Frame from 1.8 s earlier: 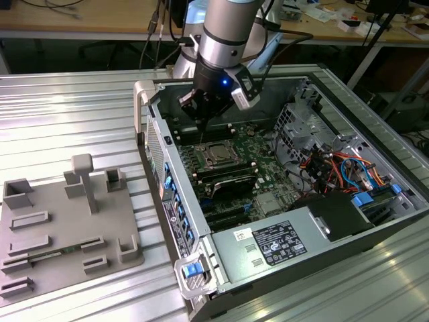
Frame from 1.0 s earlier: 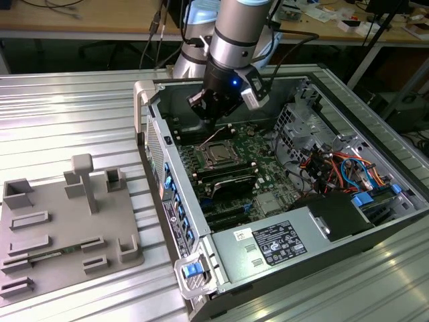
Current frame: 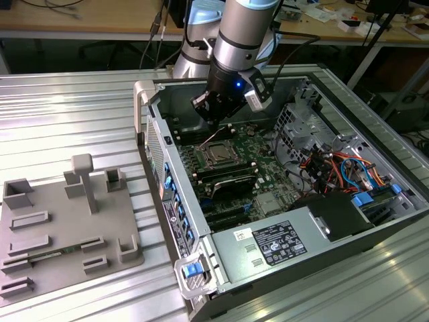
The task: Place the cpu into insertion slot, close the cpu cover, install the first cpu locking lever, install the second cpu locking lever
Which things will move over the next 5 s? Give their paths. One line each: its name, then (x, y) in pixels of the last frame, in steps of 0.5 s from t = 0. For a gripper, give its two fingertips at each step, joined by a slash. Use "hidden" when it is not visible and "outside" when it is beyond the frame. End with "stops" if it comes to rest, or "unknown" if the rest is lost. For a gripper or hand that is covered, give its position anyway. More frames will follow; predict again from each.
gripper: (214, 127)/(214, 127) (214, 127)/(214, 127) (214, 127)/(214, 127) (217, 127)/(216, 127) (217, 128)/(217, 128) (217, 128)/(216, 128) (218, 129)/(218, 129) (219, 131)/(218, 131) (219, 133)/(219, 133) stops

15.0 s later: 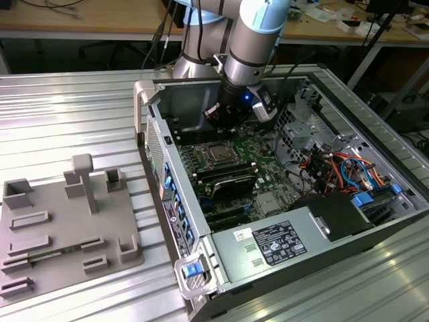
gripper: (223, 134)/(223, 134) (224, 135)/(224, 135) (224, 135)/(224, 135) (224, 135)/(224, 135) (224, 136)/(224, 136) (225, 136)/(224, 136) (225, 137)/(225, 137) (228, 138)/(228, 138) (231, 137)/(231, 137) (234, 136)/(234, 136) (235, 137)/(235, 137)

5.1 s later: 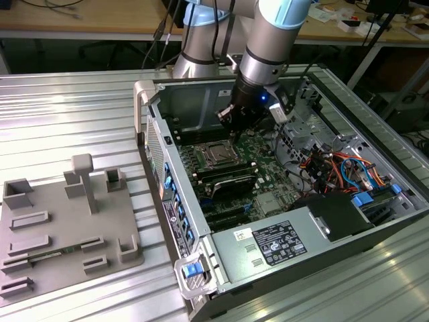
gripper: (235, 137)/(235, 137) (237, 140)/(237, 140) (239, 143)/(239, 143) (239, 143)/(239, 143) (239, 143)/(239, 143) (240, 144)/(240, 144) (243, 149)/(243, 149) (244, 151)/(244, 151) (241, 153)/(240, 153) (235, 155)/(235, 155) (231, 156)/(231, 156)

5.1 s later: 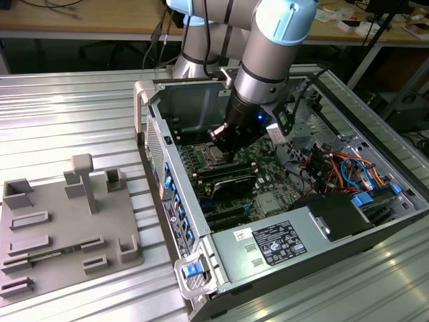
gripper: (230, 156)/(230, 156) (225, 158)/(225, 158) (220, 161)/(219, 161) (217, 162)/(217, 162) (216, 162)/(216, 162) (214, 163)/(214, 164) stops

